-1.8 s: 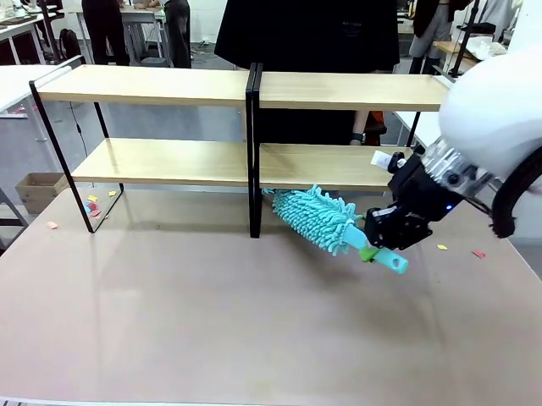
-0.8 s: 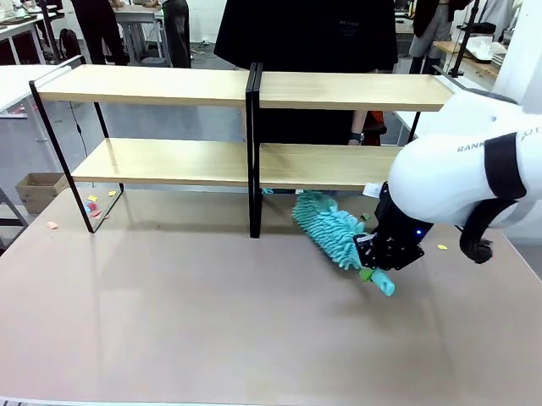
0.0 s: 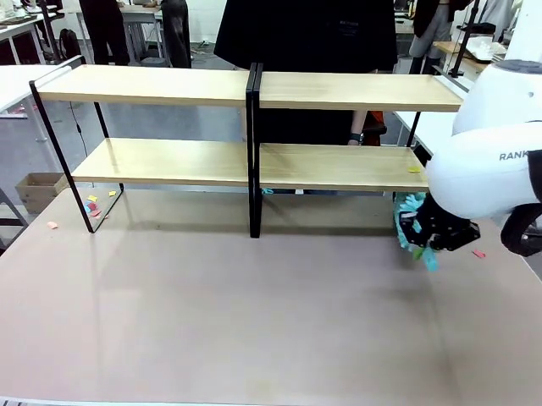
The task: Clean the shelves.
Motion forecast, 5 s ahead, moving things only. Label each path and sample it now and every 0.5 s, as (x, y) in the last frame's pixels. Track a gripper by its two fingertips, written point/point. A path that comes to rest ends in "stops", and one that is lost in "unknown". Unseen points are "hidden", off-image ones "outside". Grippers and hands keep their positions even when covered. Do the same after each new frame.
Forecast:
turquoise microfiber duster: (415, 221) (384, 224) (359, 227) (429, 276) (485, 315) (486, 320) (478, 305) (435, 262) (405, 239) (393, 228) (402, 225)
right gripper: (416, 256)/(429, 251) (397, 258)/(408, 251) (389, 260)/(399, 250) outside outside outside outside (493, 288)/(501, 271) (452, 271)/(461, 257) (424, 258)/(433, 247) (428, 256)/(439, 247)

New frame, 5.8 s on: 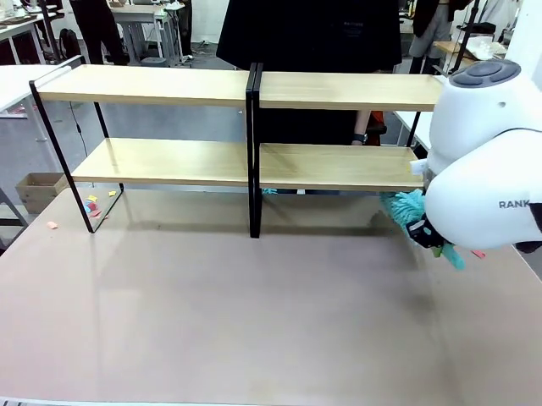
turquoise microfiber duster: (417, 220) (400, 226) (415, 246) (478, 286) (488, 285) (488, 292) (488, 292) (480, 299) (470, 308) (434, 277) (410, 274)
right gripper: (436, 255)/(447, 246) (423, 266)/(434, 257) (416, 273)/(427, 264) outside outside outside outside outside outside (527, 273)/(534, 253) (526, 265)/(536, 247)

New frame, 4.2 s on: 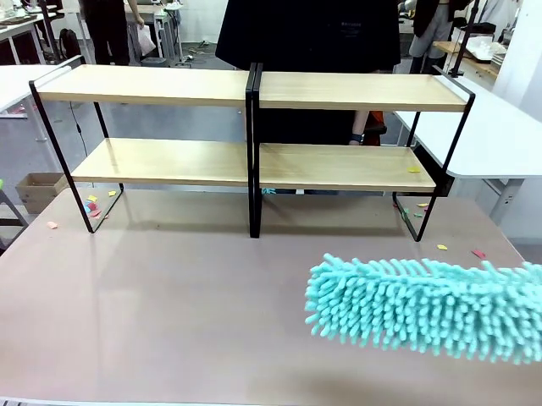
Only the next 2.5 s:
turquoise microfiber duster: (466, 311) (413, 255) (407, 286) (401, 318) stops
right gripper: outside (527, 273)/(534, 253) (526, 259)/(536, 243) (525, 244)/(539, 233) outside outside
left gripper: (0, 187)/(2, 181) (8, 186)/(11, 175) (7, 189)/(10, 178) stops

